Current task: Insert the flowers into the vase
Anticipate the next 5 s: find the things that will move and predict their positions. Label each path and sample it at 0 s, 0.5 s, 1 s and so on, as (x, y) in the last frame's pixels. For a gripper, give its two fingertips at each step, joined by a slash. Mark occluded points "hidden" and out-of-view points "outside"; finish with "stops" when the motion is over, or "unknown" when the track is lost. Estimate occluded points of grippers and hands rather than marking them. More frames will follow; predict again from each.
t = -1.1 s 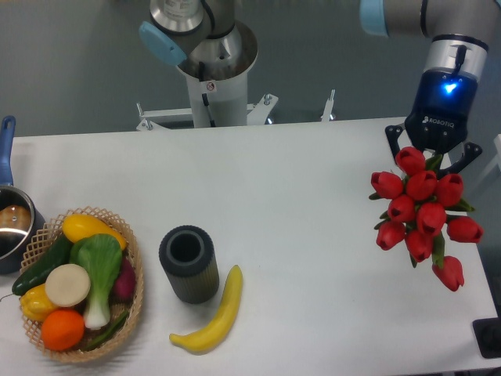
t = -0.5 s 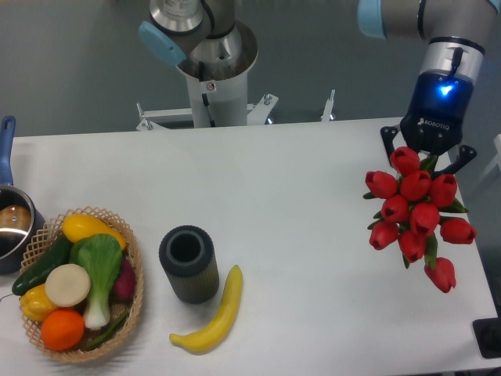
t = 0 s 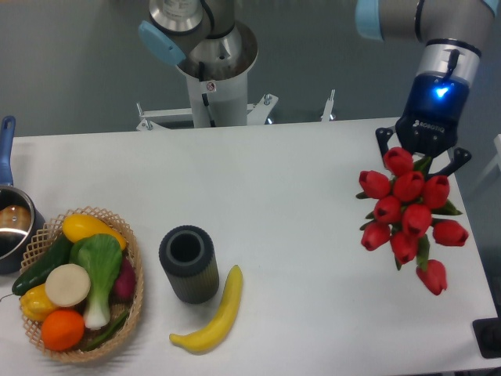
red tulip bouquet: (409, 214) (337, 219) (236, 190) (201, 147) (172, 155) (160, 172) (171, 193) (182, 211) (191, 221) (190, 226) (181, 227)
gripper: (410, 205)/(394, 200) (351, 223)/(335, 215) (256, 217)/(244, 206) (213, 186)/(202, 174) (172, 197)/(163, 184) (167, 204)/(158, 191) (175, 221)/(166, 208) (186, 239)/(178, 226) (197, 247)/(188, 235) (199, 249)/(190, 237) (188, 247)/(180, 235)

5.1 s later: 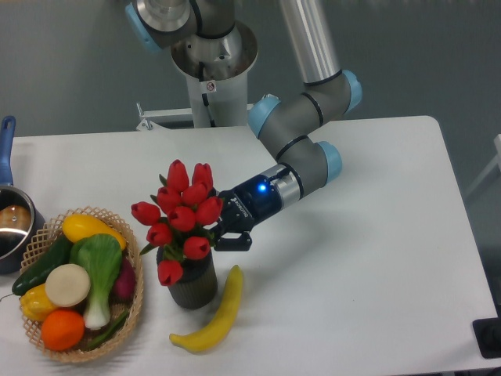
red tulip bouquet: (180, 227) (179, 232) (177, 236) (176, 240) (174, 244) stops
gripper: (186, 247)/(178, 235) (186, 257)/(178, 245) (192, 261)/(180, 243) (195, 262)/(179, 240) (200, 264)/(179, 235) (213, 261)/(183, 223) (239, 245)/(207, 211) (349, 212)/(308, 191) (425, 153)/(374, 142) (430, 92)/(389, 69) unknown

